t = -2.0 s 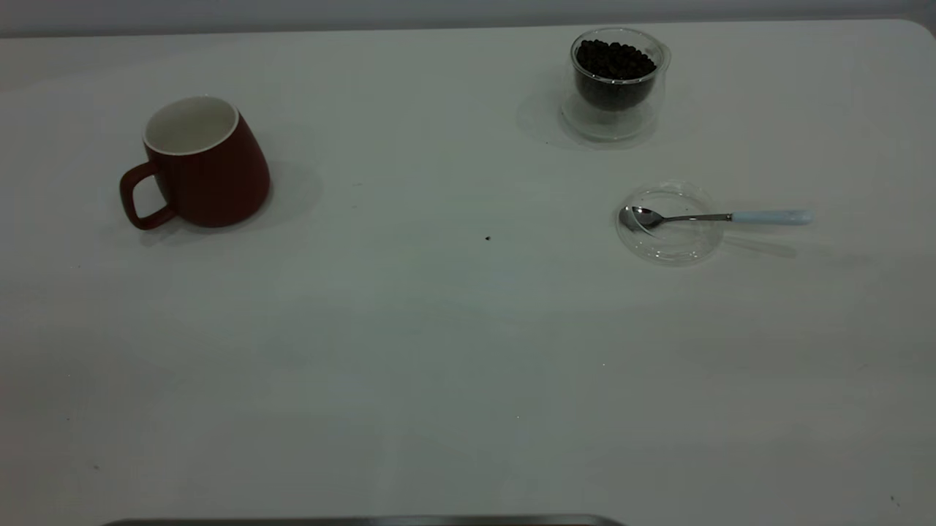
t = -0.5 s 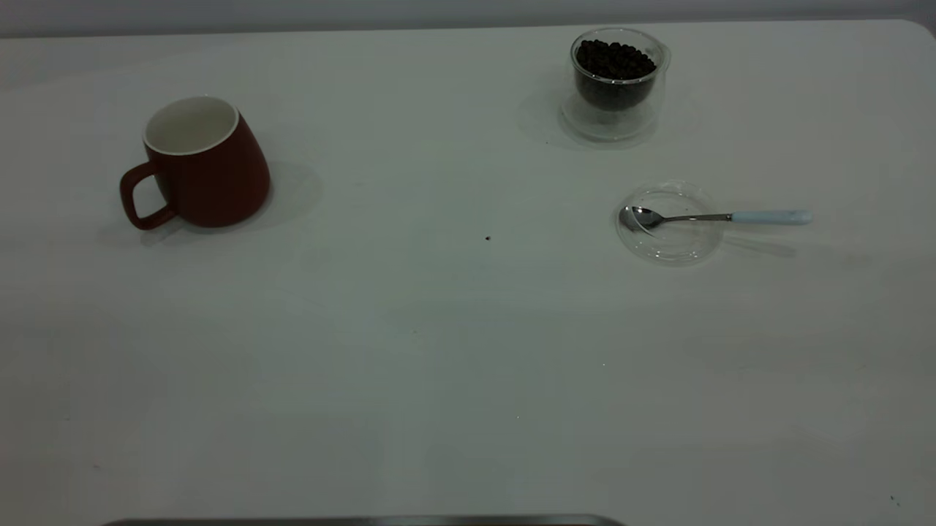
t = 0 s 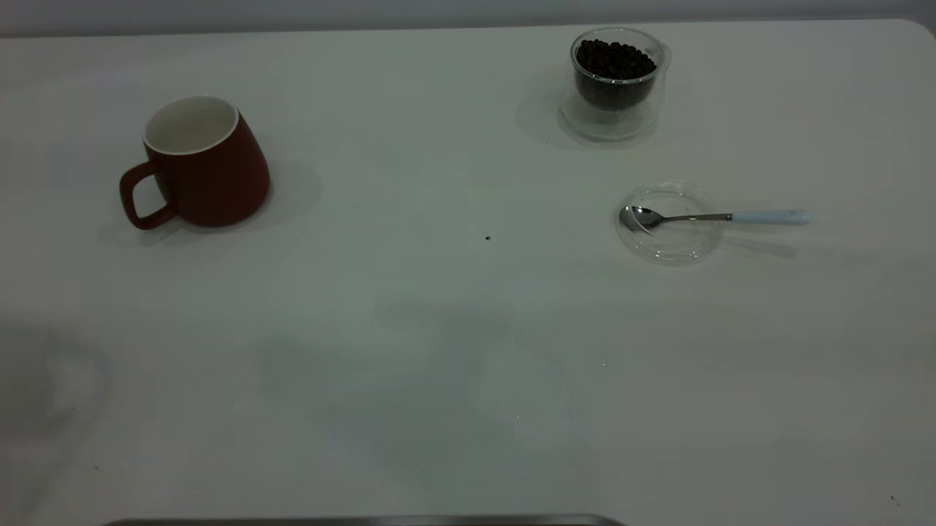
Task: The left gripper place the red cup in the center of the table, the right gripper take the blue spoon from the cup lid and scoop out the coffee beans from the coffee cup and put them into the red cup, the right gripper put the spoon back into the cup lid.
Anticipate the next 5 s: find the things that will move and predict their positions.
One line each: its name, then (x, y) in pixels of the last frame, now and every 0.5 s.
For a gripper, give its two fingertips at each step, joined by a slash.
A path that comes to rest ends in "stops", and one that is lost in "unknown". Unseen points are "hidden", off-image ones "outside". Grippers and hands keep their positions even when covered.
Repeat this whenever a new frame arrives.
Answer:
red cup: (199, 162) (199, 162) (199, 162) (239, 159) (358, 157) (417, 159) stops
robot's left gripper: outside outside/(14, 46) (95, 114)/(96, 161) (208, 143)/(203, 192) (348, 127)/(348, 180) (399, 116)/(409, 171) outside outside outside outside outside

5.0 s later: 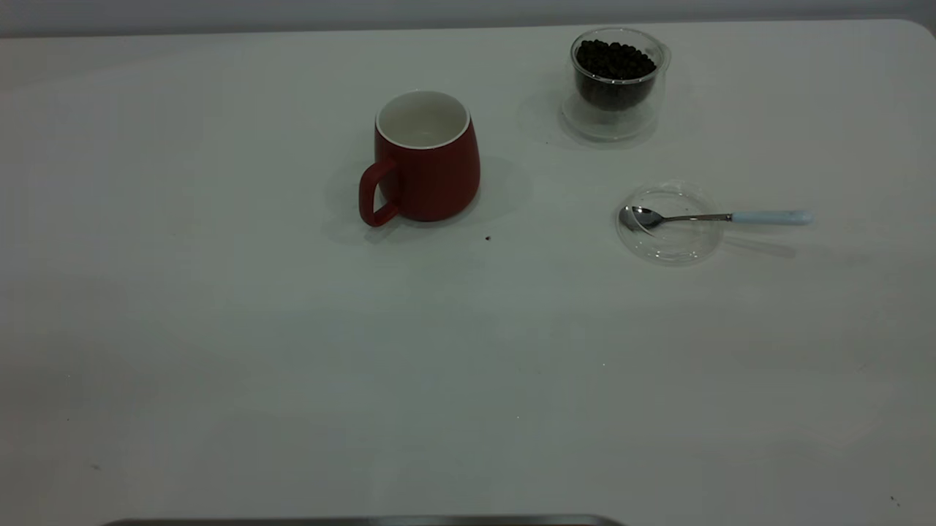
robot's right gripper: outside outside outside outside outside outside/(892, 42) (831, 129)/(869, 174) (812, 181)/(837, 226) (829, 202)/(851, 242) (815, 188)/(836, 227) (799, 188)/(818, 226)

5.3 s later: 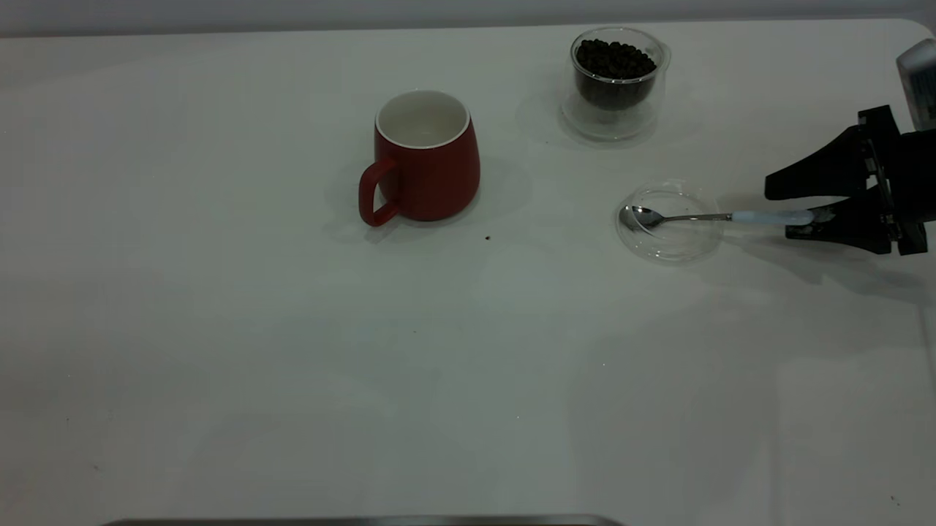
blue-handled spoon: (715, 218) (712, 216) (714, 210) (724, 198) (721, 133) (714, 54) (707, 13) (698, 26) (689, 39) stops
robot's right gripper: (783, 187)/(802, 225) (783, 190)/(795, 218) (785, 199)/(792, 214) (801, 184)/(804, 192) (852, 115)/(857, 124) outside outside (749, 4)/(757, 9) (734, 13)/(742, 18) (722, 34)/(729, 42) (748, 19)/(753, 29)

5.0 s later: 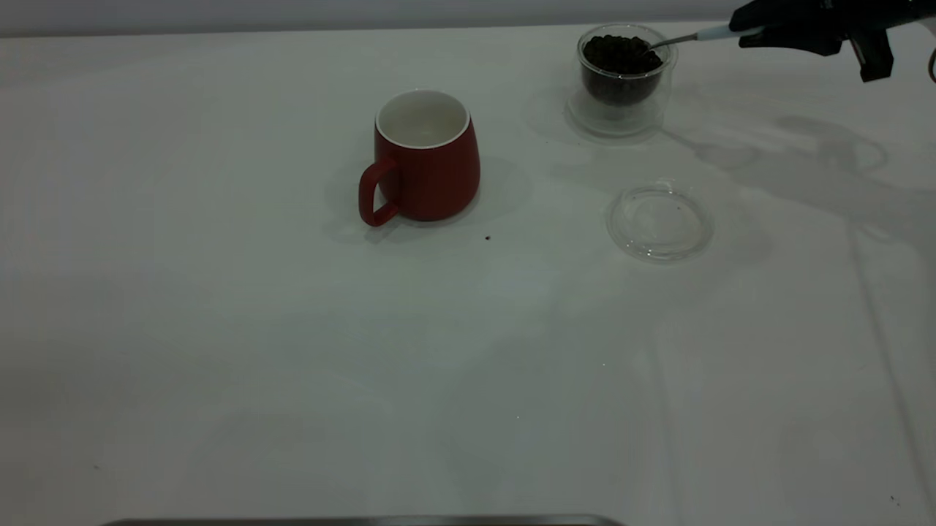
blue-handled spoon: (690, 38) (688, 27) (685, 21) (658, 35) (573, 60) (506, 79) (496, 85) (497, 73) (570, 68) (677, 159) (706, 195)
robot's right gripper: (747, 18)/(752, 28) (750, 26)/(753, 37) (756, 9)/(756, 21) (736, 34)/(737, 45) (639, 57)/(641, 67) (573, 70)/(575, 81) (572, 82)/(575, 88) (574, 78)/(577, 80) (639, 49)/(642, 61) (762, 162)/(766, 174) (813, 194)/(817, 205)

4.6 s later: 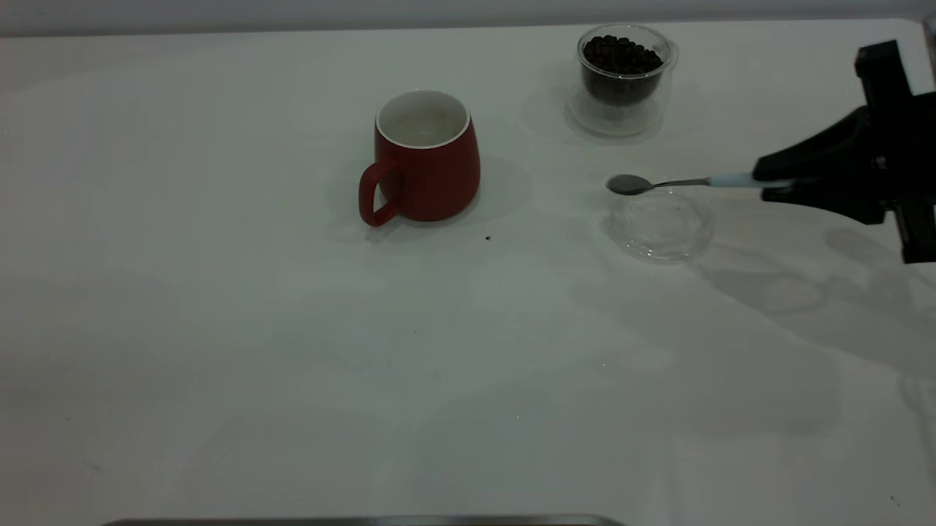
blue-handled spoon: (699, 183) (707, 198) (715, 213) (716, 216) (717, 219) (707, 222) stops
robot's right gripper: (774, 172)/(778, 184) (813, 201)/(818, 212) (792, 205)/(796, 213) (787, 207)/(791, 215) (783, 202)/(801, 236) (838, 195)/(877, 246) outside outside outside outside outside

